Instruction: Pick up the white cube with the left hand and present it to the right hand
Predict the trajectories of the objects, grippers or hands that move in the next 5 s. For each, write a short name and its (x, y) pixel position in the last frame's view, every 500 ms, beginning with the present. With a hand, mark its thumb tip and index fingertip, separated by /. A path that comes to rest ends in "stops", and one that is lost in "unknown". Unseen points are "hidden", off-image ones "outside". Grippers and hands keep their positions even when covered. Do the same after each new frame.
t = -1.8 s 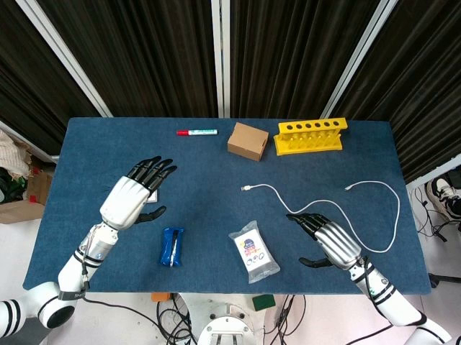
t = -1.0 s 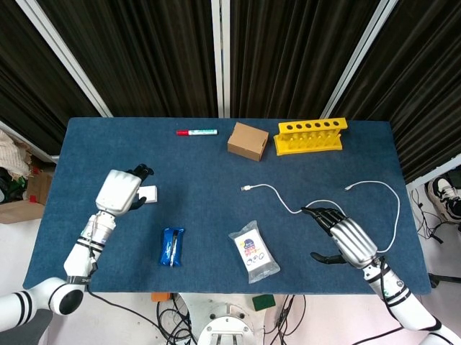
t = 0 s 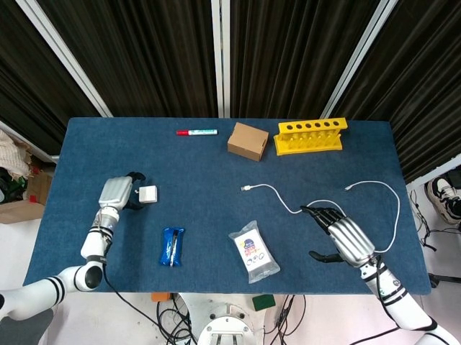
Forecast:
white charger cube: (148, 194) (149, 192) (150, 190) (152, 187) (162, 187) (169, 189) (168, 190) stops
left robot hand: (143, 206)/(145, 179) (147, 202)/(148, 180) (148, 200)/(149, 180) (150, 197)/(151, 178) (160, 198)/(161, 178) (167, 200)/(169, 179) (166, 201)/(168, 180) stops
right robot hand: (309, 252)/(300, 207) (310, 251)/(302, 206) (310, 251)/(303, 206) (312, 249)/(306, 204) (304, 233)/(297, 193) (281, 204)/(275, 177) (250, 189)/(245, 175) (245, 190)/(240, 174) (247, 190)/(241, 176) stops

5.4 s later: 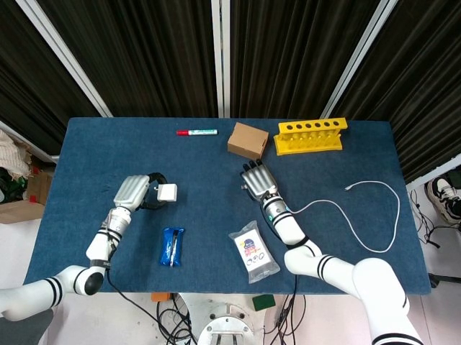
white charger cube: (167, 193) (170, 188) (178, 183) (189, 181) (196, 180) (200, 179) (202, 179) (202, 179) (202, 179) (201, 179) (196, 179)
white USB cable: (339, 208) (339, 207) (339, 208) (331, 211) (321, 214) (317, 214) (316, 214) (316, 214) (315, 214) stops
left robot hand: (165, 203)/(166, 183) (168, 199)/(170, 178) (176, 193)/(178, 172) (187, 191)/(189, 171) (194, 189)/(196, 170) (198, 189)/(200, 169) (200, 189)/(202, 169) (200, 189)/(203, 169) (200, 189)/(204, 169) (200, 189)/(204, 169) (195, 189)/(199, 169)
right robot hand: (246, 188)/(243, 177) (246, 184)/(243, 174) (248, 186)/(245, 176) (236, 185)/(234, 175) (222, 183)/(219, 173) (217, 183)/(213, 173) (215, 183)/(212, 172) (215, 183)/(212, 172) (214, 183)/(211, 172) (214, 184)/(210, 171) (221, 188)/(211, 160)

